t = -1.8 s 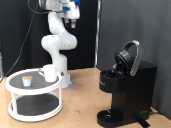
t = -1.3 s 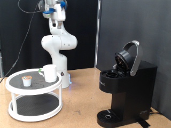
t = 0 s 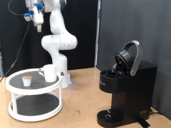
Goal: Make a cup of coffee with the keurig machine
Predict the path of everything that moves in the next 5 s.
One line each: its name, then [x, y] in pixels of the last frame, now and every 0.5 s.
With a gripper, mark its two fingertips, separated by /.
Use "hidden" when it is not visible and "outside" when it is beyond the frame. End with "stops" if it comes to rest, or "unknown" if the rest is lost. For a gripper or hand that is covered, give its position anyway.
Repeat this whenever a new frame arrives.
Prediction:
gripper: [36, 29]/[39, 32] [35, 30]/[37, 32] [31, 32]/[32, 35] [28, 34]/[28, 37] [28, 38]/[29, 41] [26, 48]/[26, 52] [24, 57]/[23, 62] [25, 65]/[25, 70] [27, 69]/[27, 75] [27, 72]/[27, 78] [26, 75]/[26, 81]

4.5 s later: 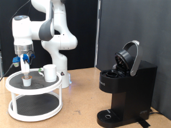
white coffee pod with orange top: [27, 81] [27, 81] [27, 81] [27, 80] [28, 79] [30, 75] [32, 70] [40, 66] [53, 61] [64, 57] [80, 50]
gripper: [27, 72]/[27, 78] [26, 75]/[26, 81] [26, 76]/[26, 82] [26, 77]/[26, 81] [26, 76]/[26, 79] [26, 70]/[25, 73] [27, 68]/[27, 71] [38, 63]/[38, 65] [51, 59]/[52, 61] [60, 56]/[61, 57] [76, 49]/[79, 49]

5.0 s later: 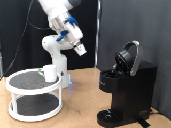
white coffee pod with orange top: [80, 50] [85, 46] [91, 43] [100, 42] [104, 44] [106, 53] [108, 61] [109, 66] [110, 71] [111, 73] [112, 74]
gripper: [76, 49]/[79, 49] [81, 46]/[85, 46] [87, 43]/[91, 43] [97, 41]/[102, 42] [99, 42]/[105, 42] [102, 51]/[108, 52] [104, 61]/[110, 62] [105, 66]/[111, 68] [106, 69]/[112, 71] [105, 70]/[112, 73] [104, 69]/[115, 73]

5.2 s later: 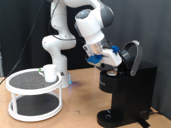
gripper: [104, 67]/[114, 71] [100, 61]/[111, 64] [102, 56]/[112, 56] [105, 44]/[114, 42] [105, 39]/[114, 38] [111, 35]/[120, 33] [124, 31]/[136, 27] [138, 27]/[150, 25] [144, 27]/[157, 26] [145, 31]/[158, 31] [146, 33]/[156, 32]

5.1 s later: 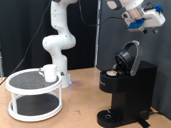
black Keurig lid with silver handle: [128, 58] [128, 58] [128, 58] [128, 58] [125, 59] [122, 62] [119, 64] [118, 67] [117, 68] [117, 69] [117, 69]
gripper: [145, 33]/[155, 33] [144, 38]/[146, 38] [140, 43]/[140, 43] [137, 42]/[137, 42] [131, 41]/[131, 41] [119, 43]/[119, 43] [110, 50]/[110, 50] [104, 57]/[104, 57] [102, 60]/[102, 60] [102, 62]/[102, 62] [100, 66]/[100, 66]

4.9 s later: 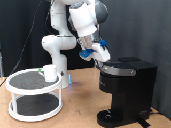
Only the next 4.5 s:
gripper: [100, 66]/[100, 66] [99, 71]/[99, 71] [99, 71]/[99, 71] [97, 72]/[98, 72] [97, 67]/[97, 67] [96, 66]/[96, 66] [92, 63]/[92, 63] [93, 59]/[93, 59] [83, 54]/[83, 54] [76, 50]/[76, 50]

